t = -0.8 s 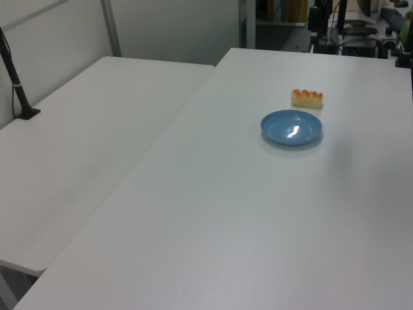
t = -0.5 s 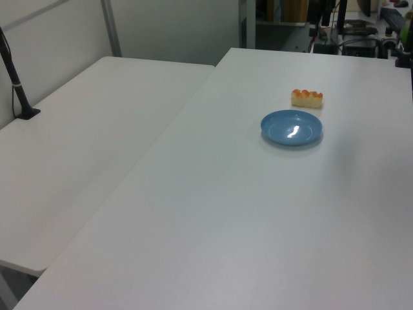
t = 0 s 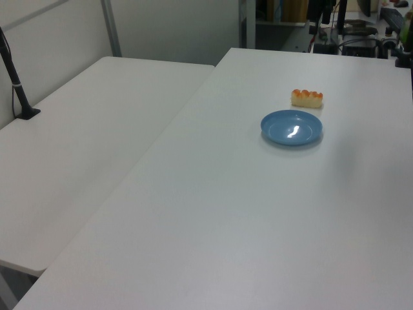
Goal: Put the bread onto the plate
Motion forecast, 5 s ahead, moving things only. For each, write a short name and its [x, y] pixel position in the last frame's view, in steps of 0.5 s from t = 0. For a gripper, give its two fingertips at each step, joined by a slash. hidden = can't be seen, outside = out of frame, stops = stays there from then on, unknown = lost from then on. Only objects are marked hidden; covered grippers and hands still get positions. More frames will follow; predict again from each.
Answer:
gripper: [326, 25]/[314, 34] [326, 25]/[314, 34] [326, 25]/[314, 34] [326, 25]/[314, 35] [326, 25]/[314, 35] [328, 24]/[320, 34] [332, 48]/[326, 60] [326, 67]/[319, 79] [319, 81]/[311, 93] [314, 86]/[305, 96] [308, 97]/[304, 103]

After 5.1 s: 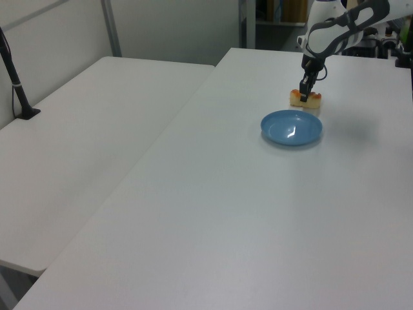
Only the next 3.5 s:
bread loaf with orange top: [305, 99] [305, 90] [294, 102] [291, 115] [292, 120] stops
gripper: [307, 98]/[305, 102] [306, 90]/[304, 92] [290, 102]/[289, 103] [293, 116]/[292, 117] [294, 118]/[290, 124] [304, 86]/[292, 96] [328, 27]/[314, 36] [335, 12]/[323, 21]

